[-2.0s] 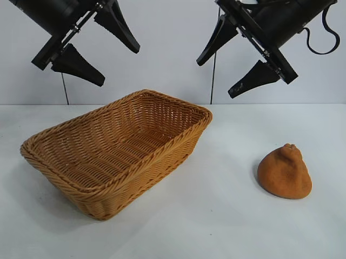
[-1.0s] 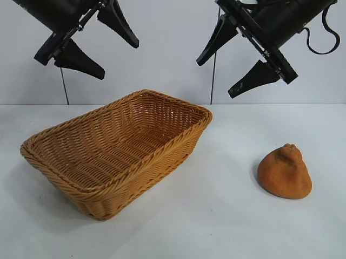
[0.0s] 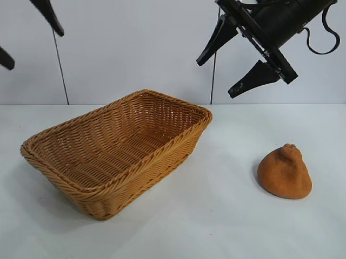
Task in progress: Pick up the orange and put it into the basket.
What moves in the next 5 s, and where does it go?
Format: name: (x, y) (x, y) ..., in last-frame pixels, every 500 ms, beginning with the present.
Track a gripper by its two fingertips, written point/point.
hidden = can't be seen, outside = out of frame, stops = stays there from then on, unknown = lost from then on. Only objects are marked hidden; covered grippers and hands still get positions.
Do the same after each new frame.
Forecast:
wicker basket: (116, 153) (116, 153) (116, 153) (116, 153) (118, 151) (143, 136) (147, 136) (150, 152) (149, 156) stops
left gripper: (12, 67)/(62, 35) (11, 158)/(60, 114) (20, 201)/(65, 157) (39, 206)/(76, 165) (47, 197)/(75, 171) (59, 153)/(72, 151) (63, 134)/(78, 135) (67, 145)/(82, 147) (49, 135)/(77, 137) (20, 113)/(44, 112) (0, 96)/(7, 94)

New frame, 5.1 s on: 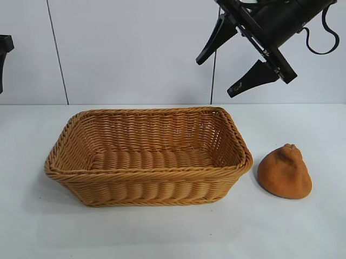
orange plush fruit: (284, 173) (284, 173) (284, 173) (284, 173) (284, 173) (284, 173) (284, 172) (287, 149) (272, 76) (207, 73) (165, 103)
right gripper: (198, 63)/(229, 95) (198, 63)/(229, 95) (199, 58)/(230, 90) (210, 38)/(243, 67) (265, 66)/(304, 80) (301, 121)/(340, 127) (275, 165)/(312, 174) (285, 147)/(301, 144) (267, 75)/(285, 69) (202, 73)/(221, 65) (157, 102)/(179, 96)

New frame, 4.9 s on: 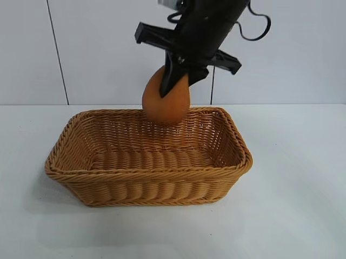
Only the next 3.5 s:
orange plush fruit: (167, 94) (161, 129) (157, 155) stops
right gripper: (162, 97)/(180, 89) (140, 119)/(178, 116) (132, 118)/(185, 115) (187, 71)/(238, 66) (268, 53)/(320, 58) (304, 69)/(345, 73) outside outside

